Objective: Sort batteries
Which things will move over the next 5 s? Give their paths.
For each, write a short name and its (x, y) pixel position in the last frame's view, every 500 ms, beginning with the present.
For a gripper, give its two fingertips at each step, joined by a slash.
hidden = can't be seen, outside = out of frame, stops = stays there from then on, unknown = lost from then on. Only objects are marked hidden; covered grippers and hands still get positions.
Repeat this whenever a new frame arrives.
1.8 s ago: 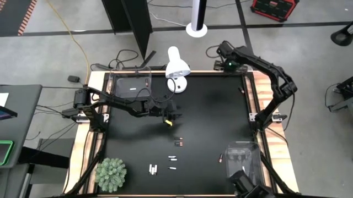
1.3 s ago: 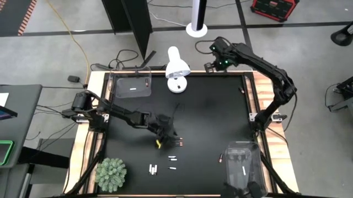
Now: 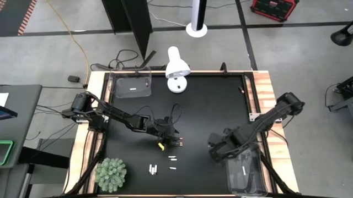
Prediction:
right gripper: (220, 152)/(226, 159) (220, 152)/(224, 160) (220, 152)/(222, 161) (220, 152)/(221, 162) stops

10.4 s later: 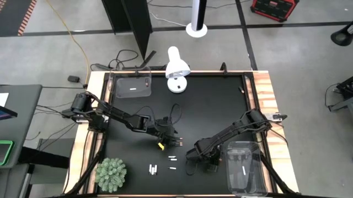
black and copper battery: (221, 157) (219, 156) (217, 154) hidden hidden hidden hidden hidden hidden (153, 107) (150, 108)
left gripper: (178, 133)/(177, 144) (178, 133)/(177, 144) (178, 133)/(177, 144) (178, 133)/(177, 144) (178, 133)/(177, 144) (179, 132)/(177, 143) (175, 129)/(174, 137) (161, 120)/(161, 128) (146, 111)/(147, 120) (137, 106)/(138, 114) (138, 105)/(140, 113)
right gripper: (221, 153)/(220, 161) (220, 152)/(219, 160) (216, 149)/(215, 159) (210, 148)/(209, 157) (204, 146)/(204, 155) (199, 144)/(200, 154) (190, 137)/(191, 148) (177, 124)/(178, 135) (163, 110)/(164, 122) (153, 102)/(154, 114) (150, 102)/(152, 114)

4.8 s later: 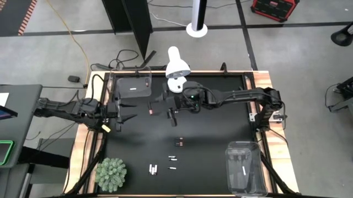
left gripper: (137, 106)/(138, 114) (140, 103)/(142, 112) (147, 107)/(150, 112) (152, 107)/(152, 108) (156, 107)/(156, 109) (156, 107)/(156, 109) (155, 106)/(156, 108) (154, 105)/(155, 106) (153, 101)/(154, 103) (150, 91)/(152, 92) (148, 80)/(149, 81)
right gripper: (150, 102)/(152, 114) (150, 102)/(152, 114) (151, 102)/(152, 114) (151, 103)/(152, 115) (151, 103)/(152, 115) (151, 103)/(152, 115) (150, 102)/(152, 116) (154, 98)/(155, 113) (161, 95)/(162, 110) (173, 104)/(175, 120) (186, 114)/(188, 130)

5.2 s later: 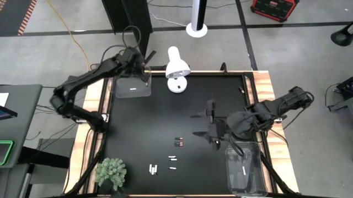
left gripper: (147, 77)/(148, 78) (142, 79)/(144, 79) (140, 81)/(143, 81) (139, 80)/(145, 80) (138, 79)/(148, 80) (146, 73)/(155, 77) (160, 68)/(165, 76) (163, 70)/(167, 79) (163, 72)/(166, 81) (158, 74)/(162, 83) (150, 78)/(153, 85)
right gripper: (190, 117)/(192, 133) (193, 125)/(196, 141) (194, 127)/(197, 142) (194, 127)/(197, 142) (194, 127)/(197, 142) (206, 113)/(204, 129) (225, 98)/(217, 110) (232, 90)/(226, 96) (236, 87)/(231, 88) (239, 84)/(234, 83) (241, 82)/(235, 82)

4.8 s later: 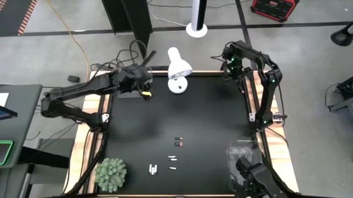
clear plastic container: (246, 167) (246, 167) (246, 167) (246, 167) (246, 167) (246, 167) (228, 153) (213, 129) (207, 120) stops
white battery: hidden hidden hidden hidden (245, 169) (245, 169) (228, 155) (214, 133) (209, 125) stops
left gripper: (151, 76)/(153, 84) (149, 81)/(151, 88) (151, 84)/(153, 90) (152, 87)/(155, 93) (154, 89)/(156, 95) stops
right gripper: (240, 83)/(235, 83) (241, 80)/(235, 81) (242, 106)/(240, 107) (244, 132)/(245, 133) (244, 153)/(248, 154) (239, 153)/(241, 154) (223, 138)/(225, 139) (209, 117)/(211, 118) (203, 110)/(205, 111) (210, 102)/(214, 104) (216, 97)/(222, 100)

